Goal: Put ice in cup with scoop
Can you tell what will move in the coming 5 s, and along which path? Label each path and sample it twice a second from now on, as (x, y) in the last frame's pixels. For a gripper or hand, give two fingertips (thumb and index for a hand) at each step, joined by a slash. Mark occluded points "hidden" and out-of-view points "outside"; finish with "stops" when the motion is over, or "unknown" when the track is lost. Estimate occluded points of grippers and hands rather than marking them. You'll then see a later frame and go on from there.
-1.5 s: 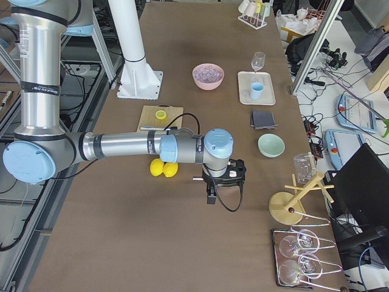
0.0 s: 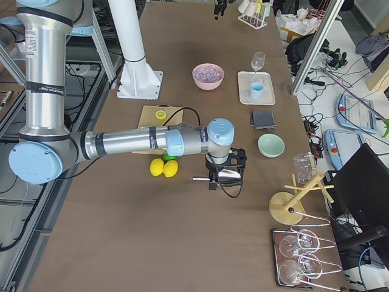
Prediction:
metal scoop: (223, 178) (223, 178) (223, 178) (223, 178) (223, 178) (223, 178) (223, 178) (223, 178) (222, 176) (219, 166) (220, 145)
left gripper: (212, 189)/(213, 173) (208, 187)/(209, 172) (204, 184)/(205, 170) (201, 184)/(202, 171) (199, 186)/(200, 172) (197, 187)/(198, 173) (196, 186)/(197, 175) (195, 184)/(196, 177) (195, 181)/(195, 177) (195, 174)/(195, 170) (201, 155)/(199, 151)
right gripper: (216, 19)/(222, 16) (211, 30)/(220, 28) (206, 40)/(217, 40) (203, 48)/(216, 49) (202, 56)/(216, 56) (201, 64)/(216, 64) (202, 66)/(214, 66) (204, 67)/(211, 67) stops
person's hand: outside outside (378, 55)/(381, 60) (376, 58)/(378, 62) (373, 61)/(373, 67) (370, 65)/(368, 71) stops

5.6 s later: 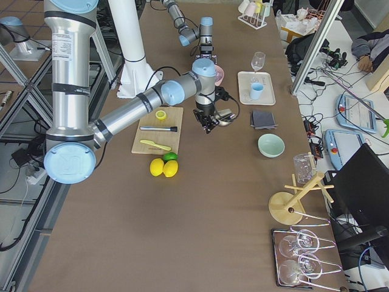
metal scoop: (221, 118) (217, 100) (212, 83) (210, 80) (208, 76) (207, 74) stops
left gripper: (208, 130)/(205, 128) (209, 111)/(205, 109) (209, 93)/(205, 92) (207, 85)/(203, 84) (205, 77)/(201, 76) (203, 73)/(199, 72) stops

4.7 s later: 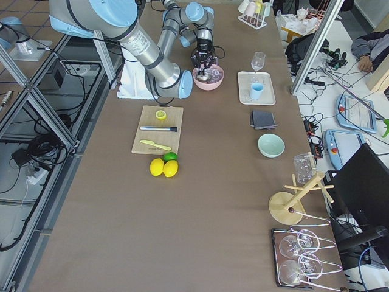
metal scoop: (204, 75) (205, 74) (205, 74) (206, 74) (206, 74) (207, 74) (208, 73) (209, 73) (211, 72) (213, 72) (215, 72)
clear ice cube: hidden hidden hidden hidden (196, 72) (196, 74) (195, 75) (193, 79) (191, 85) stops
left gripper: (202, 74)/(198, 73) (203, 75)/(199, 74) (204, 77)/(200, 76) (205, 79)/(201, 78) (206, 82)/(202, 81) (207, 83)/(203, 83) (208, 85)/(204, 84) (209, 86)/(205, 85) (210, 87)/(206, 86) stops

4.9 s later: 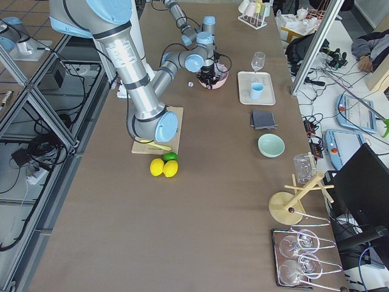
metal scoop: (215, 72) (217, 72) (219, 72) (228, 75) (238, 78) (244, 81) (246, 83) (248, 86) stops
left gripper: (211, 88)/(207, 86) (212, 88)/(208, 86) (213, 88)/(210, 86) (219, 91)/(216, 89) (226, 93)/(223, 91) (232, 95)/(229, 93) (234, 95)/(231, 93) (237, 95)/(234, 93) (237, 94)/(234, 91) stops
right gripper: (207, 66)/(211, 66) (206, 66)/(212, 66) (204, 66)/(214, 66) (204, 63)/(216, 63) (204, 60)/(219, 60) (204, 56)/(219, 56) (203, 51)/(218, 51) (201, 46)/(217, 47) (208, 34)/(221, 34) outside outside

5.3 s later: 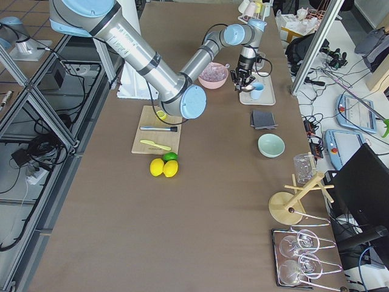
metal scoop: (246, 87) (240, 102) (234, 118) (228, 142) (225, 158) (221, 173) (221, 178) stops
left gripper: (239, 91)/(236, 89) (227, 107)/(225, 104) (214, 122)/(214, 118) (204, 145)/(204, 141) (199, 161)/(199, 158) (197, 176)/(197, 172) (196, 181)/(196, 178) (198, 186)/(198, 175) (200, 193)/(200, 177) (202, 201)/(202, 184) (195, 210)/(197, 192)

